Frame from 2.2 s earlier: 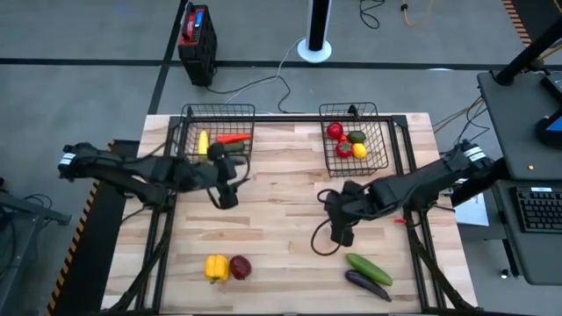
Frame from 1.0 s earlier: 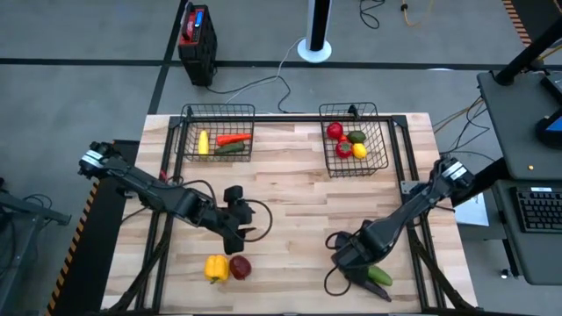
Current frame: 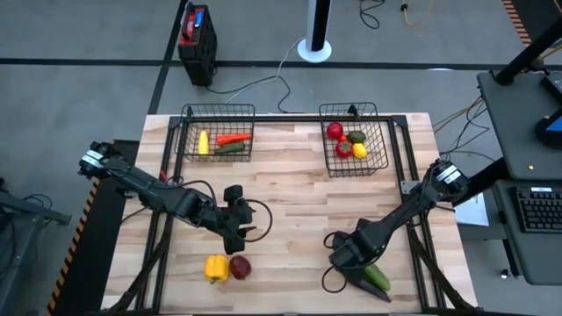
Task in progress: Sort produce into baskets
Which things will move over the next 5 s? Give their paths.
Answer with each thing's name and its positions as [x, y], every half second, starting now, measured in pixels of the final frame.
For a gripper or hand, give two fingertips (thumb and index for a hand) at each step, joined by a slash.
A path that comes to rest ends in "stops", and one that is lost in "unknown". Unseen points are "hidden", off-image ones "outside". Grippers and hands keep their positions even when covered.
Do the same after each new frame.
light green cucumber: [372, 272] [374, 271] [376, 270] [377, 269] [378, 268] [379, 264] [344, 239] [311, 220] [293, 218] stops
robot's left gripper: [255, 213]/[256, 227] [255, 213]/[256, 226] [255, 211]/[256, 225] [255, 210]/[256, 224] [255, 210]/[256, 223] [255, 210]/[256, 223] [265, 212]/[266, 226] [274, 214]/[275, 229] [282, 210]/[284, 229] [292, 220]/[291, 240] [292, 223]/[292, 233]
robot's right gripper: [356, 262]/[361, 247] [358, 259]/[364, 245] [357, 254]/[363, 239] [365, 259]/[374, 246] [368, 271]/[375, 256] [365, 261]/[370, 249] [344, 239]/[348, 230] [302, 218]/[303, 206] [292, 223]/[290, 210] [288, 228]/[286, 214] [289, 228]/[286, 212]

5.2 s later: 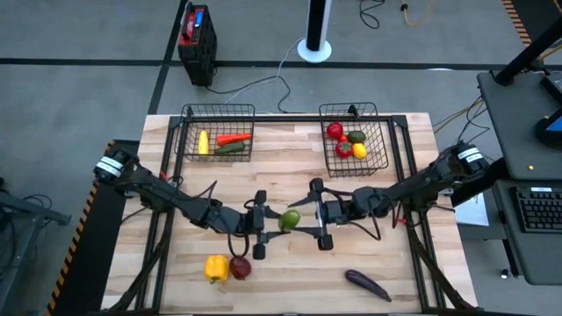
light green cucumber: [289, 220] [255, 165] [229, 129] [221, 126] [220, 127] stops
robot's left gripper: [290, 221]/[290, 231] [247, 165]/[251, 173] [215, 130]/[216, 139] [203, 122]/[203, 130] [206, 126]/[205, 134] [207, 124]/[206, 132] [208, 119]/[208, 129] [223, 137]/[226, 147] [228, 184]/[229, 197] [230, 217]/[231, 230] [226, 243]/[226, 256]
robot's right gripper: [290, 227]/[287, 207] [296, 210]/[297, 189] [294, 211]/[295, 190] [293, 210]/[295, 190] [293, 210]/[295, 190] [293, 210]/[295, 190] [293, 210]/[295, 190] [294, 211]/[295, 191] [294, 210]/[296, 191] [276, 216]/[278, 197] [270, 249]/[271, 230]

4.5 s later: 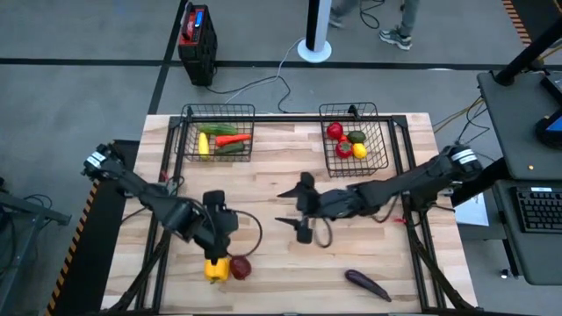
dark red onion: [240, 267] [240, 267] [240, 267] [240, 267] [240, 267] [240, 267] [240, 266] [242, 260] [244, 256] stops
robot's left gripper: [230, 217]/[231, 230] [226, 243]/[226, 256] [227, 259]/[225, 272] [227, 259]/[224, 272] [234, 261]/[231, 274] [237, 263]/[234, 276] [238, 261]/[236, 274] [240, 255]/[238, 267] [242, 250]/[240, 262] [238, 243]/[236, 255] [239, 241]/[237, 253]
robot's right gripper: [276, 216]/[278, 197] [270, 249]/[271, 230] [256, 271]/[259, 253] [253, 274]/[259, 258] [251, 274]/[256, 256] [250, 276]/[256, 258] [249, 273]/[254, 255] [249, 273]/[254, 255] [249, 268]/[254, 250] [247, 263]/[252, 245] [246, 263]/[250, 245]

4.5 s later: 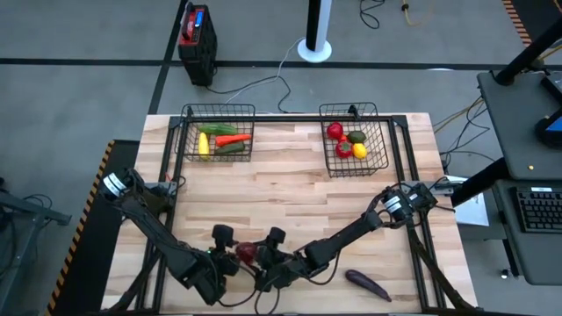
dark red onion: [247, 253] [246, 253] [246, 253] [245, 253] [245, 252] [245, 251] [277, 226] [335, 138] [339, 141] [342, 145] [344, 149]
robot's left gripper: [238, 243]/[236, 255] [239, 241]/[237, 253] [239, 241]/[237, 253] [240, 242]/[239, 254] [241, 240]/[240, 252] [241, 240]/[240, 252] [239, 223]/[240, 235] [237, 215]/[240, 228] stops
robot's right gripper: [247, 263]/[252, 245] [246, 263]/[250, 245] [244, 262]/[249, 244] [246, 264]/[251, 243] [248, 263]/[253, 243] [249, 261]/[253, 245] [279, 238]/[284, 223] [329, 154]/[342, 148] [342, 151]/[355, 147] [337, 158]/[349, 152] [337, 155]/[349, 148]

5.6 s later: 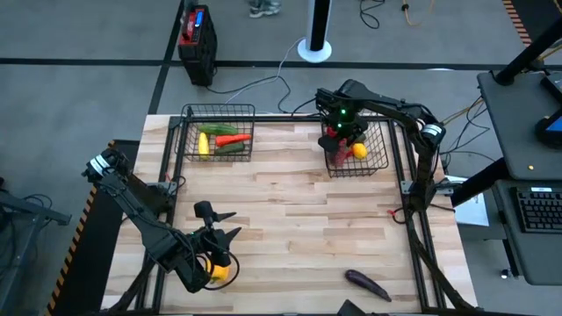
yellow bell pepper: [217, 268] [217, 268] [217, 268] [217, 268] [217, 268] [217, 268] [217, 268] [217, 268] [217, 267] [218, 265] [225, 233]
robot's left gripper: [236, 213]/[241, 226] [236, 215]/[240, 228] [231, 234]/[233, 248] [209, 259]/[209, 274] [207, 256]/[206, 272] [214, 256]/[211, 284] [216, 257]/[215, 283] [217, 256]/[216, 279] [220, 255]/[219, 277] [220, 255]/[220, 274] [227, 228]/[230, 248]
robot's right gripper: [334, 155]/[347, 148] [334, 152]/[346, 144] [325, 143]/[336, 132] [300, 176]/[308, 159] [292, 208]/[299, 190] [290, 222]/[296, 203] [291, 223]/[297, 204] [291, 223]/[297, 204] [290, 223]/[297, 204] [291, 223]/[297, 205] [295, 227]/[300, 209]

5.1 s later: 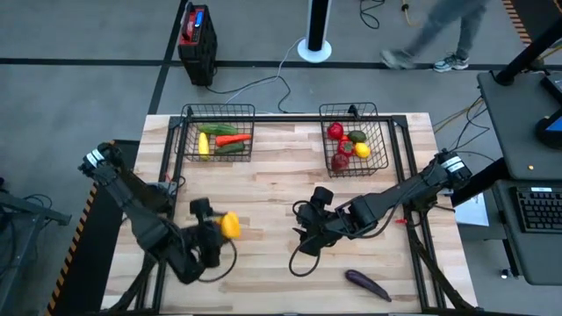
yellow bell pepper: [227, 226] [225, 172] [226, 136] [228, 132] [231, 130] [233, 133] [235, 133] [237, 133] [238, 133] stops
hand on the left: outside outside outside outside [190, 314]/[188, 298] [192, 312]/[195, 293] [192, 312]/[199, 290] stops
robot's left gripper: [227, 217]/[230, 236] [225, 162]/[231, 181] [225, 125]/[230, 142] [227, 114]/[231, 129] [233, 118]/[236, 132] [235, 120]/[236, 134] [238, 119]/[238, 134] [241, 120]/[240, 135] [242, 120]/[242, 137] [239, 118]/[239, 135] [239, 116]/[240, 133]

